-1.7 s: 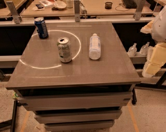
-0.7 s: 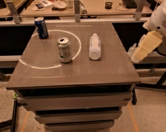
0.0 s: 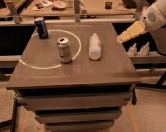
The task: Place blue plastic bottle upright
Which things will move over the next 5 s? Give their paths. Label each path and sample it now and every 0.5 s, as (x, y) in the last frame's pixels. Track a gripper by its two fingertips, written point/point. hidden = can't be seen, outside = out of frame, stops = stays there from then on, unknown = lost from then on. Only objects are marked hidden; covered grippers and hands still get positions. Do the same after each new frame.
robot gripper with yellow fingers: (119, 40)/(133, 36) (113, 38)/(132, 36) (108, 35)/(131, 36) (100, 34)/(128, 37) (87, 36)/(118, 40) (77, 37)/(109, 40) (74, 38)/(105, 40) (75, 40)/(106, 41) (78, 41)/(109, 42) (85, 46)/(105, 46) (89, 48)/(104, 47)

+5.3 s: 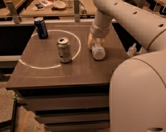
clear plastic bottle with blue label: (97, 47) (96, 46) (95, 37) (95, 28) (94, 25) (94, 25) (93, 26) (94, 27) (93, 27) (93, 26) (96, 20)
robot gripper with yellow fingers: (90, 49)/(103, 46) (89, 48)/(102, 44) (87, 37)/(99, 34) (86, 30)/(96, 26) (86, 28)/(94, 23) (85, 28)/(94, 23) (85, 28)/(93, 24) (86, 30)/(94, 24) (85, 29)/(93, 24) (85, 29)/(94, 23) (89, 23)/(100, 17)

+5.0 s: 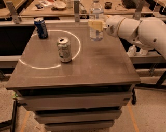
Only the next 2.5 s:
clear plastic bottle with blue label: (96, 20) (98, 21) (98, 22) (99, 26) (100, 31) (100, 33)
robot gripper with yellow fingers: (89, 23)/(100, 17) (90, 24)/(102, 17) (91, 25)/(103, 18) (92, 30)/(104, 23) (93, 34)/(105, 27) (93, 36)/(105, 30)

